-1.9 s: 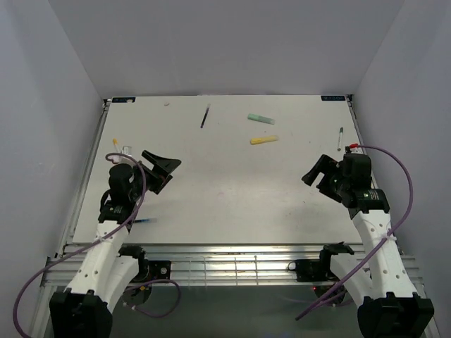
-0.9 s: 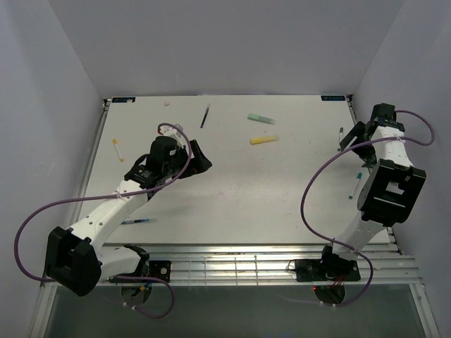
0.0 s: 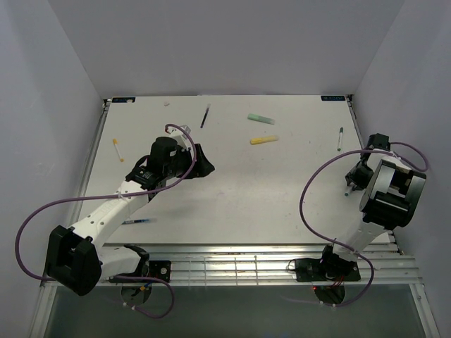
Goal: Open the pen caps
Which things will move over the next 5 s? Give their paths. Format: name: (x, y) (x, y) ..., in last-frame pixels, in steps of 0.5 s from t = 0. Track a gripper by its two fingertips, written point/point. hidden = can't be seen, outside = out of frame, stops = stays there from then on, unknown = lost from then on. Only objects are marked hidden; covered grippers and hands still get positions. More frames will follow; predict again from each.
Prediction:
white marker with teal end: (352, 184) (313, 171) (251, 193) (233, 194) (227, 192) (226, 190) (225, 188) (228, 187) (233, 190) (229, 211) (244, 204)
teal marker cap: hidden hidden (233, 182) (225, 179) (221, 177) (220, 175) (220, 173) (222, 174) (225, 177) (211, 168) (209, 174)
robot's left gripper: (197, 169)/(214, 167) (199, 166)/(213, 164) (212, 168)/(224, 159) (217, 173)/(223, 165) (221, 173)/(225, 168) (222, 173)/(225, 170) (223, 174)/(225, 171) (225, 174)/(226, 172) (226, 176)/(228, 174) (214, 168)/(216, 166) (212, 173)/(214, 171)
robot's right gripper: (350, 186)/(355, 190) (323, 178)/(324, 178) (244, 198)/(245, 198) (232, 196)/(232, 196) (226, 194)/(226, 194) (225, 192)/(225, 192) (222, 188)/(224, 188) (223, 188)/(224, 188) (228, 190)/(230, 190) (221, 211)/(222, 211) (239, 204)/(241, 203)

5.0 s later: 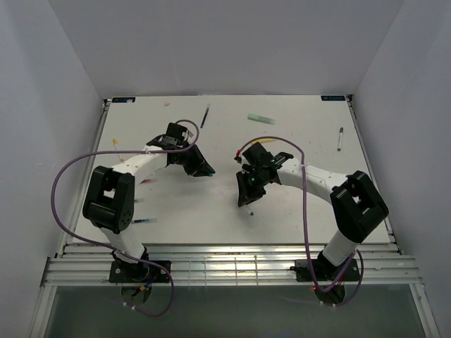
white marker with teal end: (245, 204) (241, 199) (247, 203) (254, 202) (253, 198) (252, 198) (254, 199) stops
teal marker cap: (209, 174) (212, 186) (224, 183) (235, 178) (243, 179) hidden hidden (249, 176) stops
robot's left gripper: (212, 174)/(214, 172) (215, 189)/(216, 188) (226, 184)/(228, 183) (237, 178)/(239, 177) (245, 179)/(248, 178) (244, 181)/(251, 177) (232, 181)/(241, 177) (216, 170)/(226, 165) (212, 165)/(223, 162) (211, 173)/(222, 170) (211, 173)/(223, 170)
robot's right gripper: (240, 205)/(241, 204) (235, 199)/(236, 199) (246, 205)/(247, 205) (252, 202)/(254, 202) (251, 199)/(253, 199) (249, 198)/(250, 198) (259, 196)/(260, 196) (259, 193)/(270, 193) (311, 132)/(327, 140) (332, 148)/(348, 155) (338, 141)/(346, 144)

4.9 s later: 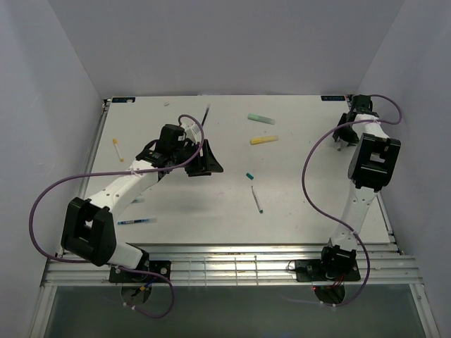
white marker with green end: (340, 139) (325, 138) (250, 167) (236, 175) (229, 179) (228, 180) (228, 180) (226, 174) (232, 175) (226, 178) (225, 177)
green marker cap: hidden hidden (242, 155) (229, 163) (222, 167) (221, 169) (221, 168) (220, 164) (224, 164) (218, 166) (216, 164)
robot's left gripper: (211, 173)/(223, 170) (211, 172)/(223, 168) (217, 167)/(229, 160) (219, 173)/(229, 164) (220, 172)/(228, 164) (224, 167)/(226, 165) (224, 166)/(226, 164) (223, 161)/(225, 159) (227, 162)/(228, 160) (222, 163)/(228, 156) (218, 161)/(225, 154)
robot's right gripper: (337, 141)/(348, 145) (325, 141)/(325, 141) (249, 167)/(250, 167) (235, 180)/(235, 180) (228, 180)/(229, 180) (227, 181)/(228, 181) (223, 180)/(228, 180) (223, 175)/(225, 175) (230, 176)/(231, 175) (222, 179)/(223, 179) (220, 178)/(220, 178)

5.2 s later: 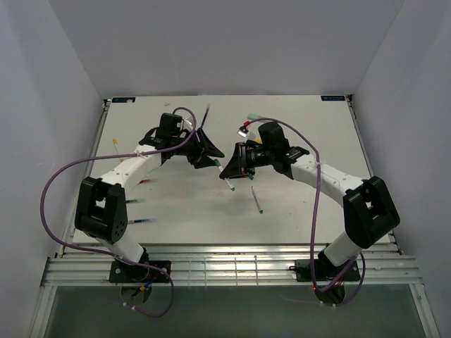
white marker with green end: (225, 176) (224, 173) (226, 171) (242, 185) (253, 196) (251, 200) stops
green marker cap: (217, 163) (217, 161) hidden hidden hidden hidden (236, 178) stops
robot's left gripper: (217, 163)/(224, 155) (220, 162)/(225, 156) (223, 161)/(223, 161) (223, 148)/(223, 148) (233, 169)/(234, 168) (232, 180)/(235, 179) (230, 181)/(238, 177) (217, 164)/(229, 160) (206, 170)/(218, 166) (205, 177)/(217, 173) (205, 180)/(217, 176)
robot's right gripper: (221, 176)/(221, 176) (220, 173)/(220, 173) (222, 172)/(223, 172) (250, 190)/(251, 189) (246, 197)/(248, 197) (249, 202)/(251, 202) (245, 200)/(252, 199) (250, 126)/(264, 126) (257, 138)/(272, 142) (255, 135)/(272, 132) (255, 130)/(268, 128)

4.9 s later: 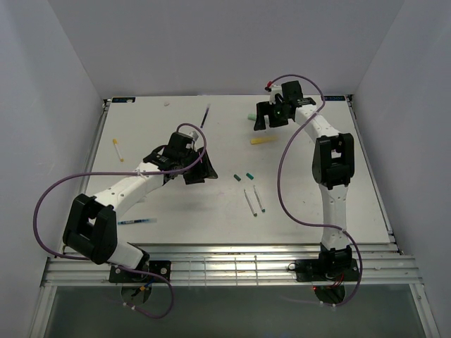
yellow highlighter: (265, 140) (265, 140) (259, 144) (251, 149) (243, 155) (234, 168) (229, 171) (227, 174) (222, 173) (238, 194) (240, 198)
yellow highlighter cap: (256, 141) (256, 140) (251, 142) (244, 145) (237, 148) (227, 160) (223, 164) (221, 165) hidden (202, 146) (210, 162)
robot's left gripper: (205, 180)/(217, 176) (205, 181)/(218, 176) (206, 178)/(219, 174) (207, 179)/(219, 175) (215, 164)/(227, 158) (220, 162)/(231, 153) (224, 164)/(228, 160) (225, 164)/(227, 162) (217, 164)/(220, 161) (207, 146)/(209, 143) (216, 163)/(219, 161)
robot's right gripper: (255, 129)/(269, 127) (256, 138)/(268, 136) (258, 151)/(271, 149) (264, 150)/(268, 148) (249, 162)/(253, 161) (233, 175)/(237, 175) (226, 175)/(230, 175) (221, 174)/(226, 174) (217, 176)/(222, 174) (231, 198)/(235, 197) (237, 200)/(242, 199)

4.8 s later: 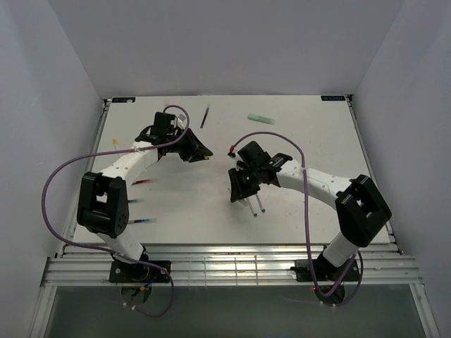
yellow highlighter cap: (205, 156) (219, 172) (219, 179) (222, 183) stops
robot's left gripper: (210, 157)/(212, 154) (223, 173)/(225, 171) (223, 178)/(226, 176) (220, 186)/(227, 181) (220, 186)/(228, 180) (210, 179)/(224, 171) (201, 166)/(216, 160) (199, 171)/(214, 165) (200, 174)/(215, 167) (204, 177)/(218, 171) (205, 178)/(219, 171)
robot's right gripper: (232, 200)/(237, 198) (243, 205)/(247, 204) (241, 205)/(246, 204) (238, 203)/(243, 201) (236, 203)/(244, 200) (228, 166)/(246, 158) (253, 123)/(271, 114) (254, 129)/(269, 118) (257, 123)/(271, 113) (252, 127)/(265, 117) (255, 126)/(269, 117)

